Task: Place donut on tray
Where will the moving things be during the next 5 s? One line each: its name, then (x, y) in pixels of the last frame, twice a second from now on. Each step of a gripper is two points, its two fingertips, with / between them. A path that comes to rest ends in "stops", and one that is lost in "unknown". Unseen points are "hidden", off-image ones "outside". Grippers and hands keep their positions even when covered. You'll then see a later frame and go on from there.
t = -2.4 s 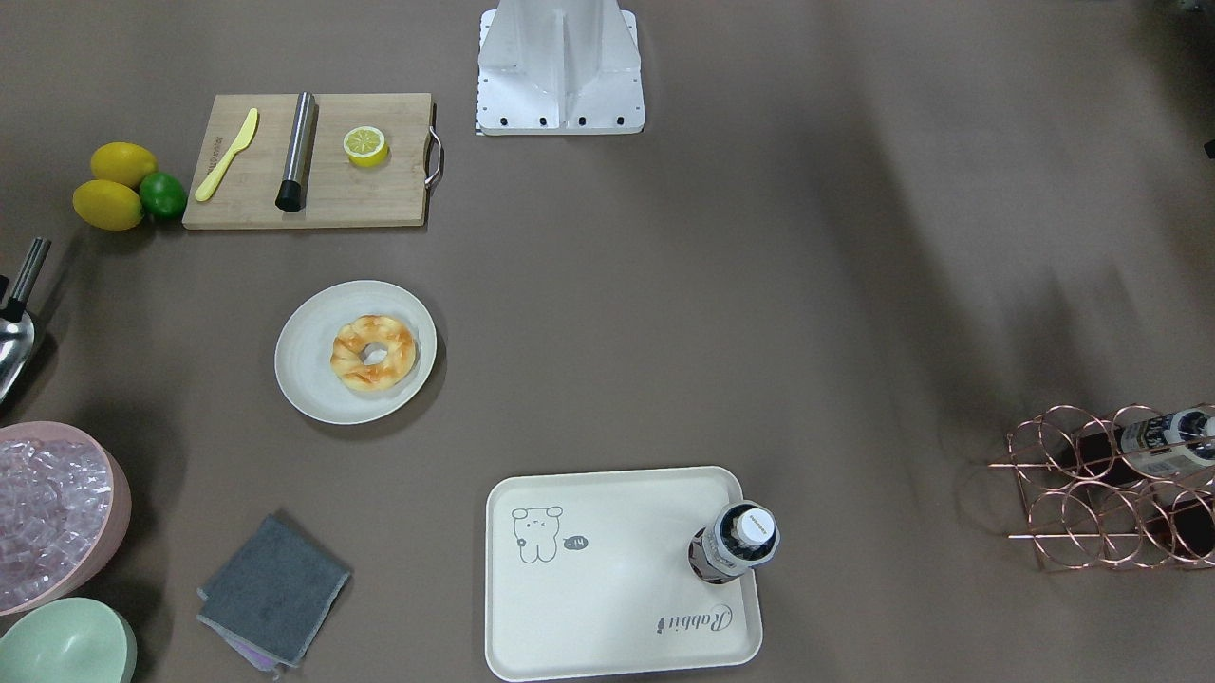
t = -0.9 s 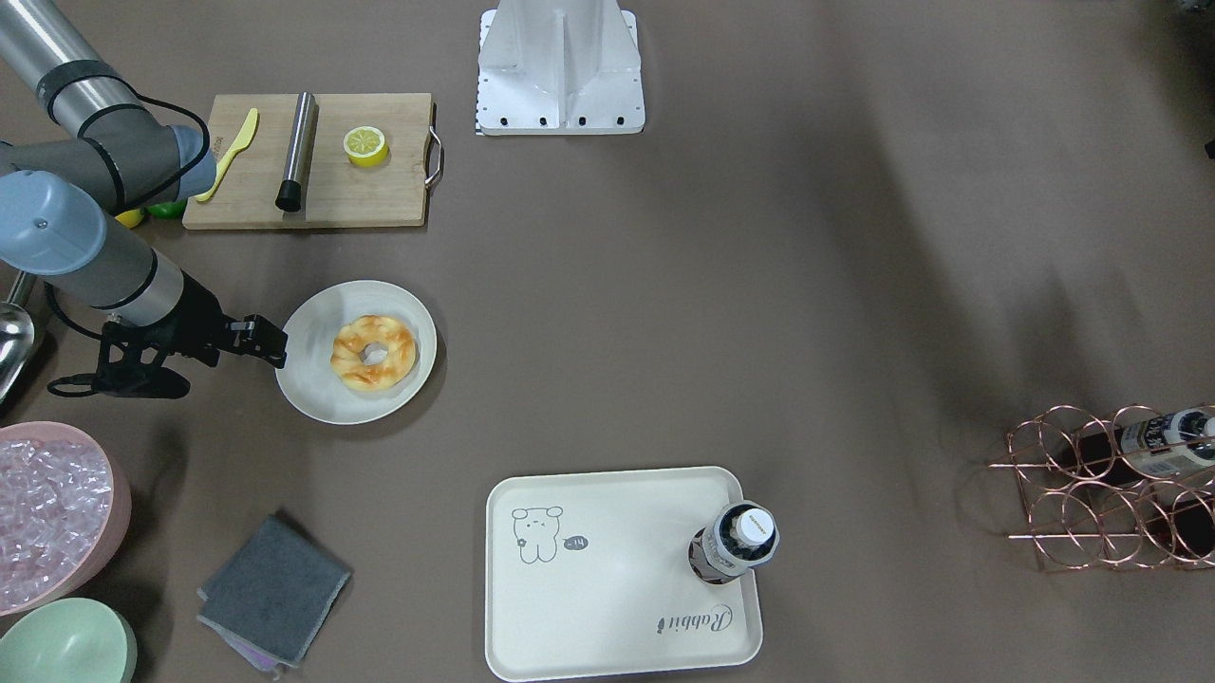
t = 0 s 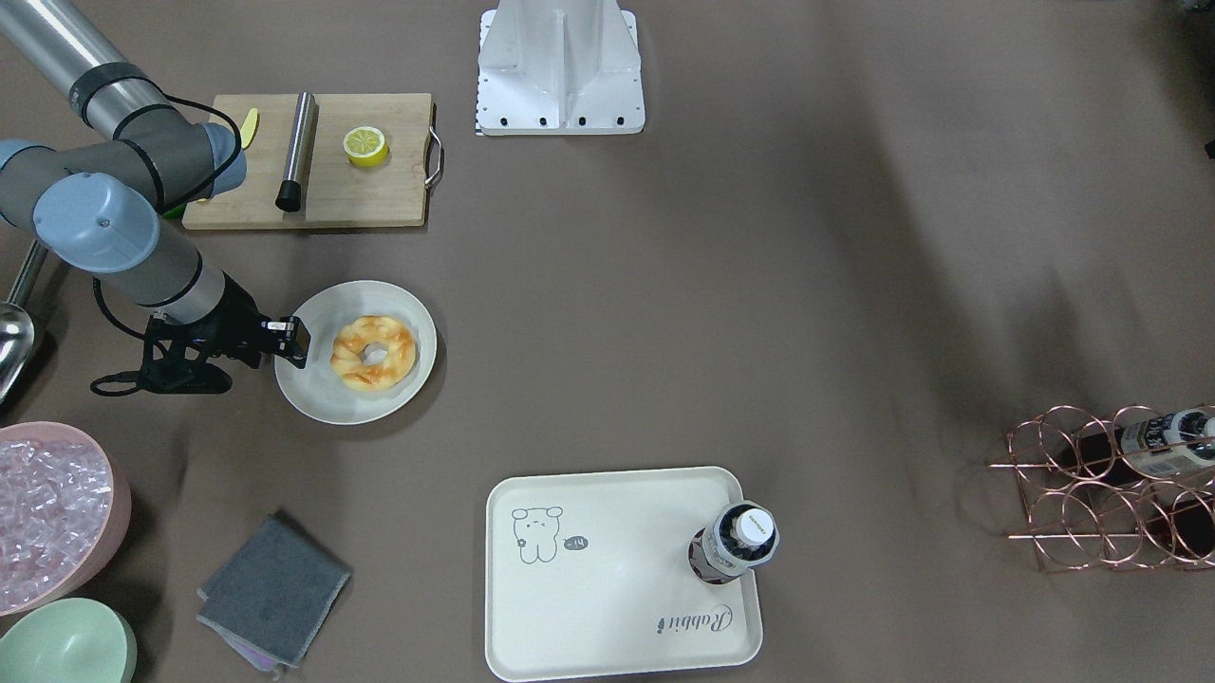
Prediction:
white round plate: (355, 351) (359, 362) (372, 387) (444, 445) (551, 524) (572, 542) (594, 560) stops
golden donut: (374, 353) (378, 364) (393, 391) (464, 453) (568, 535) (587, 553) (606, 571) stops
black robot gripper: (304, 364)/(306, 338) (293, 363)/(297, 345) (300, 377)/(303, 364) (374, 418)/(377, 407) (487, 473)/(492, 463) (518, 485)/(523, 475) (549, 498)/(553, 486) (559, 513)/(566, 497) (448, 473)/(454, 455) (313, 422)/(318, 403) (160, 366)/(160, 345)

